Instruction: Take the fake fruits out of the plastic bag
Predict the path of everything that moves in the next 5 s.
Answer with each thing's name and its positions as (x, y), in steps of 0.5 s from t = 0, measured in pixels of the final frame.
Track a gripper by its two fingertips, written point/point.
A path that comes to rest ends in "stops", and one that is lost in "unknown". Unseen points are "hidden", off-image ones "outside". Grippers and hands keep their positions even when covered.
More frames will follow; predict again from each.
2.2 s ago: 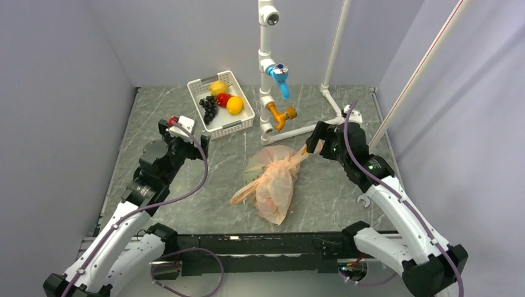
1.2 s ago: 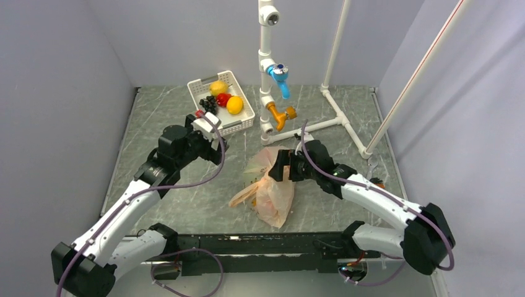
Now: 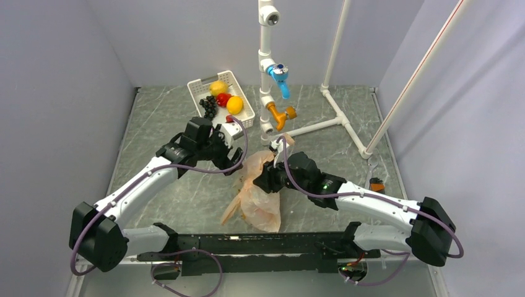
translucent peach plastic bag: (259, 189) (262, 197) (262, 199) (266, 198) (267, 194) (260, 191) (251, 180) (248, 179) stops
robot's left gripper: (230, 150)/(242, 167) (241, 166)/(250, 183) (247, 175)/(248, 179) (243, 166)/(250, 182) (247, 170)/(254, 189) (249, 171)/(249, 171) (229, 148)/(229, 148) (229, 151)/(229, 151) (228, 152)/(228, 152) (218, 145)/(218, 145) (216, 143)/(216, 143)
robot's right gripper: (254, 181)/(259, 177) (255, 180)/(260, 175) (256, 182)/(267, 174) (267, 184)/(268, 183) (267, 179)/(268, 179) (266, 178)/(267, 178) (271, 170)/(271, 170) (257, 171)/(270, 163) (248, 172)/(253, 169) (269, 178)/(269, 178) (264, 172)/(268, 169)

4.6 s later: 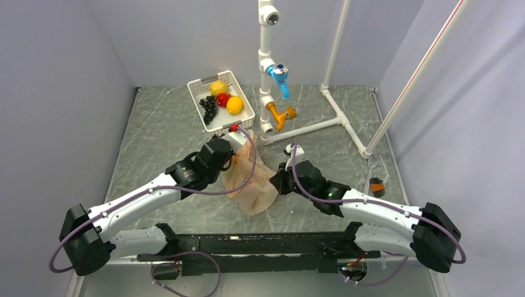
translucent peach plastic bag: (249, 179) (246, 179) (246, 179) (247, 177) (248, 176) (249, 175) (248, 175) (245, 175) (236, 172) stops
robot's left gripper: (218, 145)/(218, 145) (215, 143)/(215, 143) (216, 144)/(216, 144) (212, 140)/(212, 140) (209, 138)/(209, 138) (209, 138)/(209, 138) (210, 138)/(210, 138) (205, 139)/(205, 139) (187, 169)/(213, 174) (219, 175)/(237, 197) (232, 174)/(236, 199)
robot's right gripper: (271, 179)/(271, 179) (260, 169)/(266, 166) (241, 169)/(250, 164) (273, 176)/(273, 176) (264, 179)/(276, 171) (235, 167)/(244, 159) (260, 168)/(260, 167) (269, 175)/(269, 175) (258, 186)/(258, 186) stops

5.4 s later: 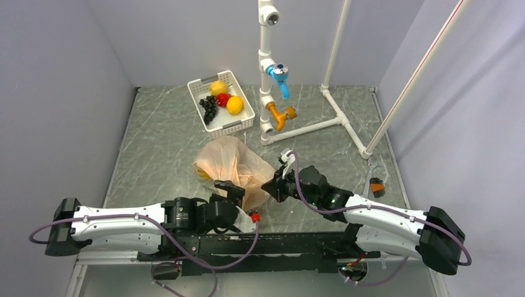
translucent peach plastic bag: (234, 171) (234, 170) (234, 170) (236, 170) (236, 172) (228, 167) (227, 167) (225, 165) stops
robot's left gripper: (230, 182)/(228, 206) (225, 182)/(224, 208) (225, 178)/(224, 201) (235, 167)/(235, 167) (194, 132)/(194, 132) (183, 135)/(183, 135) (191, 136)/(191, 136) (194, 124)/(194, 124) (197, 122)/(197, 122) (197, 117)/(197, 117) (196, 116)/(196, 116)
robot's right gripper: (262, 185)/(262, 185) (262, 185)/(263, 184) (265, 182)/(265, 182) (265, 182)/(265, 182) (261, 195)/(262, 194) (242, 224)/(243, 219) (220, 195)/(236, 172) (228, 176)/(249, 154) (230, 169)/(253, 155) (229, 186)/(249, 167) (228, 187)/(247, 166)

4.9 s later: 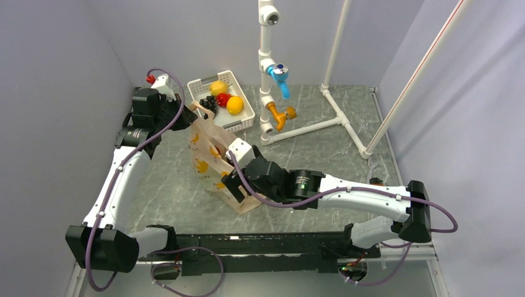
translucent peach plastic bag: (224, 162) (226, 164) (227, 164) (227, 159) (235, 148) (232, 168) (230, 172) (231, 173) (232, 174) (230, 172) (225, 170)
round red fake fruit: (216, 152) (216, 152) (216, 152) hidden (233, 144) hidden hidden hidden hidden hidden hidden
round green fake fruit: hidden hidden hidden hidden (243, 154) (225, 167) hidden (221, 168) (221, 168) hidden hidden
robot's left gripper: (196, 116)/(196, 116) (196, 118)/(196, 118) (195, 118)/(195, 118) (192, 109)/(192, 109) (198, 84)/(198, 84) (180, 135)/(193, 132) (173, 157)/(194, 159) (186, 145)/(204, 144) (194, 136)/(214, 134) (194, 120)/(194, 120) (198, 113)/(198, 113)
robot's right gripper: (229, 184)/(246, 165) (235, 208)/(248, 183) (246, 193)/(249, 187) (257, 159)/(257, 159) (251, 152)/(251, 152) (220, 225)/(221, 222) (216, 228)/(217, 223) (217, 227)/(218, 222) (216, 227)/(218, 222) (215, 247)/(216, 241) (214, 256)/(220, 228)

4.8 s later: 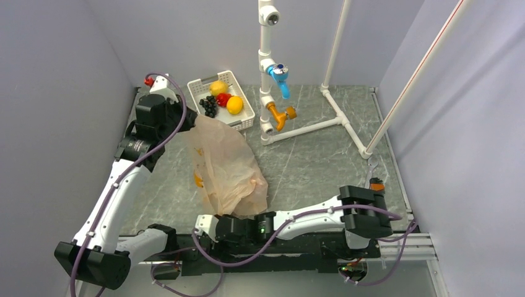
translucent peach plastic bag: (226, 169) (223, 172) (224, 174) (230, 178) (228, 179) (224, 176) (222, 173) (224, 178) (240, 189) (241, 190) (227, 192)
round green fake fruit: hidden hidden hidden hidden (218, 174) (220, 174) (222, 173) (225, 175) (227, 185) hidden hidden
green fake grapes: hidden hidden hidden hidden hidden hidden (230, 181) (236, 183) (238, 190) (237, 186) hidden
robot's left gripper: (195, 113)/(195, 113) (201, 118)/(201, 118) (199, 119)/(199, 119) (198, 122)/(198, 122) (192, 150)/(213, 155) (191, 178)/(206, 185) (218, 183)/(226, 184) (220, 206)/(234, 203) (221, 216)/(237, 215) (221, 195)/(238, 195) (207, 208)/(223, 207)
robot's right gripper: (217, 256)/(222, 235) (212, 234)/(225, 206) (205, 185)/(229, 170) (236, 183)/(242, 179) (236, 189)/(239, 187) (235, 190)/(240, 186) (235, 183)/(235, 182) (248, 187)/(249, 187) (270, 203)/(271, 203) (266, 203)/(266, 203) (265, 199)/(267, 198)

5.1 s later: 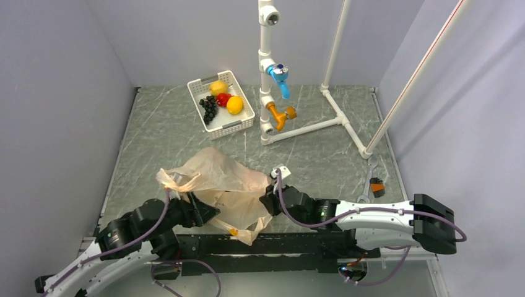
round red fake fruit: hidden (194, 179) (191, 180) (202, 175) (219, 169) (223, 168) (222, 168) (223, 167) (223, 168) (225, 169) hidden
green fake grapes: hidden (217, 185) (214, 185) (223, 186) (232, 188) stops
dark brown fake fruit: hidden hidden (210, 176) (220, 171) (237, 171) (240, 172) hidden (240, 175) hidden hidden hidden
robot's left gripper: (206, 209)/(219, 209) (211, 206)/(228, 205) (207, 206)/(219, 207) (219, 194)/(231, 194) (219, 186)/(235, 185) (224, 210)/(236, 210) (215, 207)/(232, 206) (218, 191)/(231, 192) (213, 185)/(228, 186) stops
robot's right gripper: (260, 197)/(262, 196) (247, 202)/(266, 186) (226, 181)/(236, 173) (243, 160)/(243, 160) (252, 154)/(256, 152) (242, 198)/(257, 179) (223, 218)/(231, 195) (232, 204)/(248, 185) (244, 192)/(249, 188) (247, 193)/(249, 192) (247, 194)/(249, 193)

